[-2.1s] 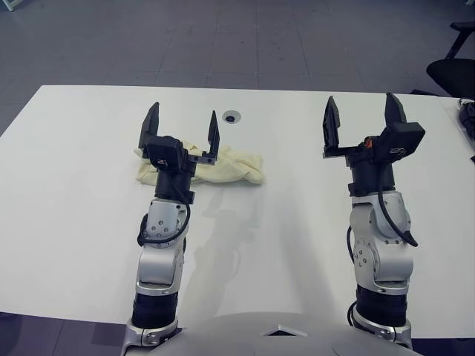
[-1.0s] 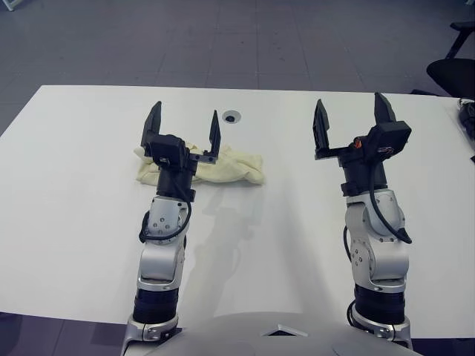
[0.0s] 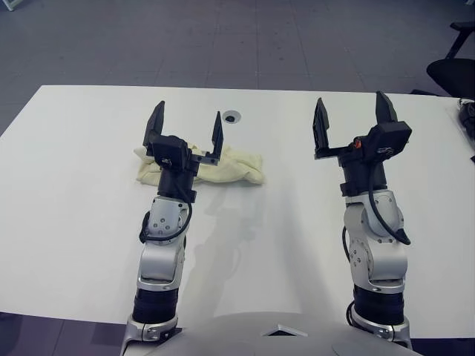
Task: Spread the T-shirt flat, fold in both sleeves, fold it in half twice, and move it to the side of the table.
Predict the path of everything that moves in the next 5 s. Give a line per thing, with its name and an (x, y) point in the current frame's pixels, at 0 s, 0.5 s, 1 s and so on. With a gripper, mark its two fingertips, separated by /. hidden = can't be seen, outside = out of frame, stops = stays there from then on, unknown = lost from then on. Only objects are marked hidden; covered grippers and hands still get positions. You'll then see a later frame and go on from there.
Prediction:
pale yellow T-shirt: (200, 165) (200, 165) (203, 168) (222, 203) (251, 261) (255, 271) (255, 271) (253, 261) (258, 257) (266, 256) (269, 256)
left gripper: (163, 101)/(219, 111) (126, 69)/(180, 93) (156, 107)/(177, 138) (187, 147)/(195, 183) (217, 189)/(225, 228) (217, 157)/(243, 196) (202, 137)/(239, 168) (196, 133)/(236, 161) (218, 148)/(244, 180) (247, 167)/(254, 206) (256, 193)/(253, 226)
right gripper: (320, 97)/(378, 90) (317, 97)/(376, 90) (311, 98)/(370, 90) (309, 96)/(369, 88) (309, 93)/(371, 86) (290, 170)/(325, 139) (305, 271)/(306, 225) (313, 264)/(302, 221) (313, 223)/(317, 181) (313, 179)/(336, 138) (301, 138)/(337, 111)

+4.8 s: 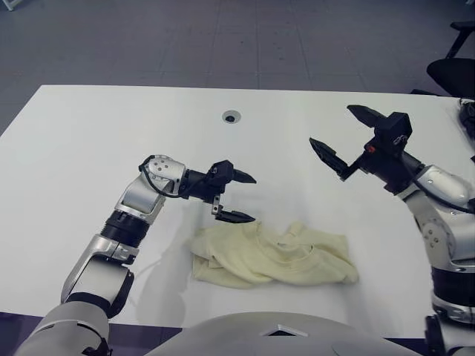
left gripper: (257, 182)/(255, 220) (254, 208)/(249, 236) (257, 224)/(255, 238) (253, 230)/(252, 243) (249, 235)/(248, 247) (245, 241)/(242, 262) (251, 224)/(242, 269) (236, 203)/(233, 247) (226, 216)/(223, 253) (236, 226)/(228, 271) (242, 232)/(229, 282)
right gripper: (310, 138)/(347, 106) (287, 139)/(323, 118) (284, 142)/(318, 120) (282, 144)/(316, 120) (280, 145)/(314, 121) (278, 145)/(312, 121) (275, 146)/(311, 122) (273, 148)/(308, 124) stops

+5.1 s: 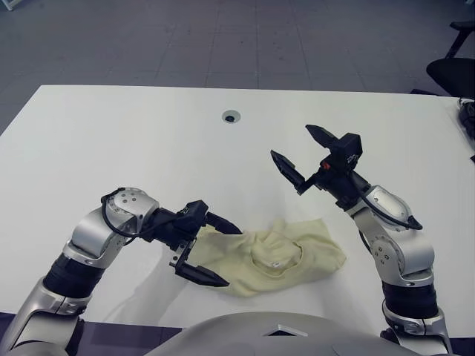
left gripper: (243, 234)/(229, 284) (240, 226)/(230, 277) (246, 213)/(240, 256) (249, 225)/(242, 266) (250, 232)/(241, 275) (254, 228)/(244, 270) (252, 219)/(245, 260) (245, 224)/(237, 272) (251, 233)/(238, 278) (247, 237)/(238, 269) (243, 243)/(240, 259)

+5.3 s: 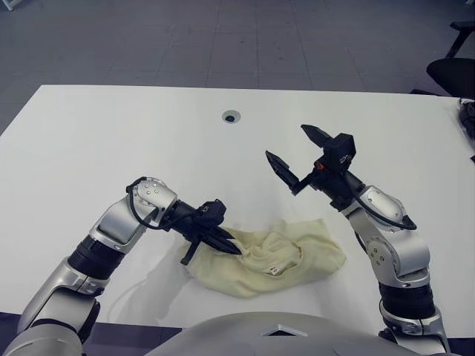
pale yellow T-shirt: (263, 258) (262, 259) (261, 260) (260, 261) (260, 261) (260, 261) (263, 256) (267, 248) (266, 264) (258, 243) (265, 181)
left gripper: (240, 248)/(242, 254) (240, 268)/(240, 275) (239, 288)/(238, 296) (238, 306)/(236, 313) (236, 307)/(234, 314) (235, 306)/(233, 314) (236, 287)/(235, 295) (238, 255)/(239, 263) (226, 290)/(226, 297) (230, 266)/(229, 273) (234, 186)/(234, 190)
right gripper: (266, 151)/(301, 125) (280, 195)/(300, 161) (295, 239)/(298, 196) (303, 273)/(294, 226) (299, 270)/(291, 242) (300, 267)/(297, 257) (311, 262)/(309, 257) (330, 254)/(327, 250) (325, 304)/(323, 300) (295, 273)/(294, 269) (286, 210)/(287, 205)

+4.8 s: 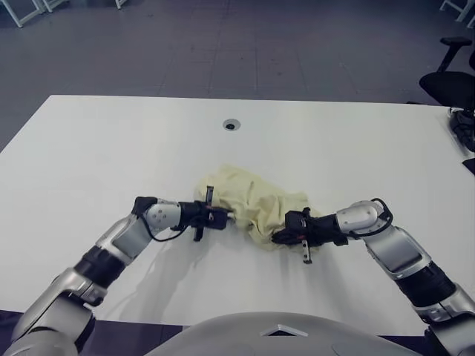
pale yellow T-shirt: (257, 207) (277, 142) (268, 175) (258, 208) (255, 227) (255, 232) (258, 230) (263, 228) (268, 230) (266, 227) (267, 218)
left gripper: (233, 213)/(232, 218) (236, 145)/(237, 148) (224, 198)/(223, 204) (212, 252)/(209, 259) (212, 284)/(203, 306) (220, 252)/(216, 298) (213, 190)/(229, 231) (202, 150)/(231, 178) (197, 141)/(228, 169) (192, 133)/(223, 161) (177, 128)/(211, 156)
right gripper: (272, 240)/(272, 236) (309, 164)/(310, 159) (314, 218)/(314, 213) (319, 271)/(318, 267) (322, 299)/(320, 289) (320, 268)/(319, 243) (325, 235)/(325, 199) (330, 219)/(333, 179) (325, 200)/(336, 159) (278, 163)/(295, 131) (269, 150)/(291, 122)

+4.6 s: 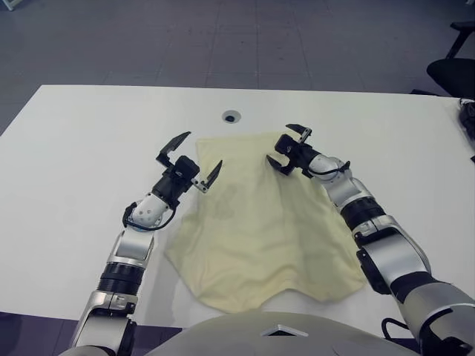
pale yellow T-shirt: (266, 226) (267, 216) (267, 214) stops
left gripper: (191, 132)/(222, 159) (173, 126)/(208, 155) (160, 143)/(190, 179) (159, 182)/(171, 219) (168, 200)/(169, 239) (177, 207)/(176, 241) (176, 218)/(176, 241) (172, 231)/(172, 240) (173, 228)/(173, 231) (169, 216)/(169, 220) (180, 214)/(180, 217)
right gripper: (266, 155)/(285, 125) (270, 148)/(292, 121) (288, 109)/(325, 85) (306, 103)/(352, 86) (311, 108)/(359, 92) (309, 110)/(357, 93) (309, 111)/(357, 93) (308, 111)/(356, 93) (308, 111)/(356, 93) (306, 112)/(355, 93) (301, 113)/(349, 93)

